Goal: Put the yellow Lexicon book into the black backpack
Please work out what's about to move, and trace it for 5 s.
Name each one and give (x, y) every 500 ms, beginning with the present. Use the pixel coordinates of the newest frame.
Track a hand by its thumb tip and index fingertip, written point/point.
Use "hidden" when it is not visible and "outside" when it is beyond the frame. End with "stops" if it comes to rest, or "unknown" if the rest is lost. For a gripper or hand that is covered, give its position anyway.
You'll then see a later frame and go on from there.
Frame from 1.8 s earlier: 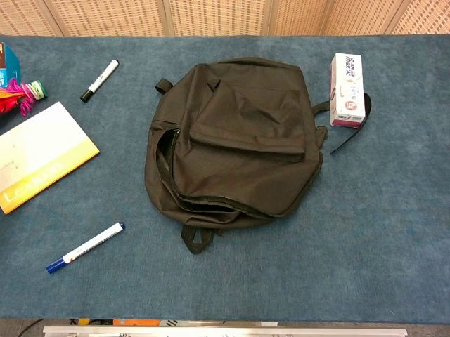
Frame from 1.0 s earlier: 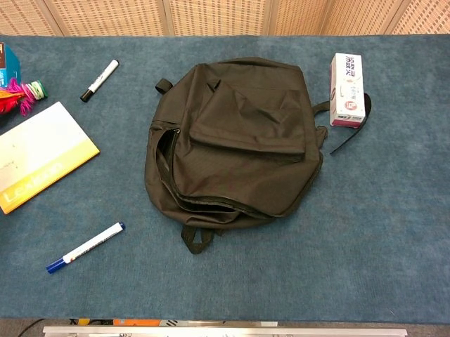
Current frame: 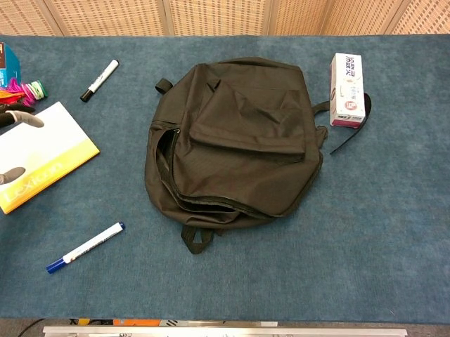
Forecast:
yellow and white Lexicon book: (32, 157) (32, 157) (32, 157) (33, 158) (34, 160) (34, 159) (30, 146) (24, 132) (18, 120) (18, 115) (19, 114)
left robot hand: (24, 170)/(43, 125) (33, 192)/(54, 140) (43, 202)/(63, 147) (42, 202)/(59, 148) (40, 199)/(53, 145) (39, 192)/(49, 141) (32, 176)/(41, 136) (19, 159)/(28, 135) (9, 142)/(16, 130) (7, 134)/(11, 127) (2, 122)/(7, 115)

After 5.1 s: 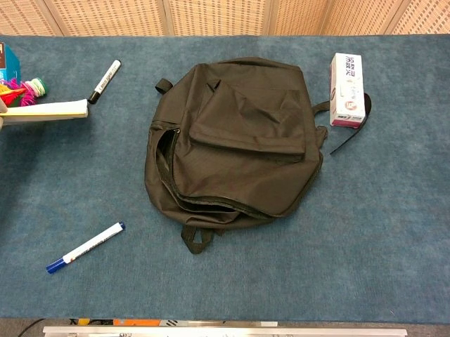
yellow and white Lexicon book: (20, 114) (26, 107) (29, 109) (29, 113) (27, 118) (25, 120) (23, 121) (41, 119) (93, 109) (160, 118) (207, 130)
black backpack: (233, 145) (233, 145) (233, 145) (233, 145) (233, 145) (233, 145) (233, 145) (231, 144) (228, 136) (223, 125) (220, 118)
left robot hand: (1, 119)/(6, 112) outside outside outside outside outside outside outside (56, 84)/(61, 74) (106, 96)/(112, 88) (163, 104)/(169, 95)
right robot hand: outside (373, 161)/(342, 95) (329, 176)/(296, 117) (264, 197)/(231, 145) (232, 207)/(201, 162) (226, 194)/(203, 156) (222, 150)/(211, 133) (225, 90)/(219, 77) (219, 56)/(216, 43) (208, 29)/(206, 15) (200, 16)/(198, 2)

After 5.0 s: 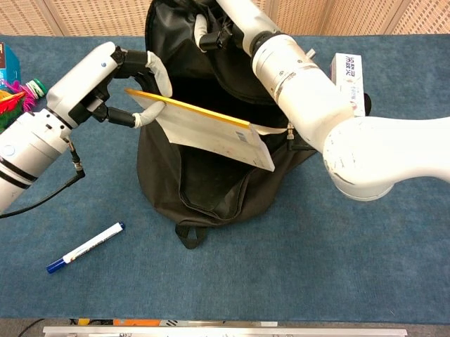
yellow and white Lexicon book: (207, 130) (201, 101) (200, 81) (207, 89) (197, 106) (194, 116) (199, 114) (199, 115) (183, 124) (172, 127) (167, 131)
black backpack: (220, 118) (219, 117) (219, 114) (218, 113) (213, 109) (210, 109) (211, 110) (211, 110) (201, 105) (194, 106) (193, 107)
white toothpaste box: (347, 90) (347, 90) (347, 90) (347, 90) (343, 91) (339, 92) (339, 92) (339, 92) (332, 93) (323, 93) (321, 93)
left robot hand: (163, 104)/(169, 95) (160, 78)/(165, 69) (153, 56)/(155, 46) (174, 69)/(176, 60) (174, 90)/(179, 83) (180, 103)/(185, 96) (188, 102)/(196, 89) (185, 107)/(195, 75) (156, 129)/(167, 62) (144, 142)/(155, 74) (116, 134)/(125, 60)
right robot hand: (200, 16)/(198, 2) (198, 13)/(198, 0) (197, 9)/(198, 0) (196, 3)/(197, 0) (197, 0)/(199, 0) (192, 0)/(196, 0) (191, 0)/(195, 0) (194, 0)/(197, 0) (199, 0)/(203, 0) (207, 0)/(208, 0) (205, 14)/(206, 2)

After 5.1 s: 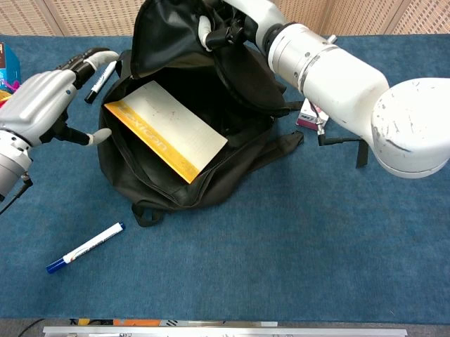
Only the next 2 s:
yellow and white Lexicon book: (167, 131) (162, 147) stops
black backpack: (193, 107) (191, 127) stops
left robot hand: (110, 131)/(117, 56) (89, 124)/(91, 46) (69, 121)/(70, 42) (41, 116)/(36, 35) outside
right robot hand: (204, 18)/(205, 2) (177, 73)/(172, 9) (240, 67)/(233, 7) (360, 57)/(352, 25) (446, 60)/(449, 25)

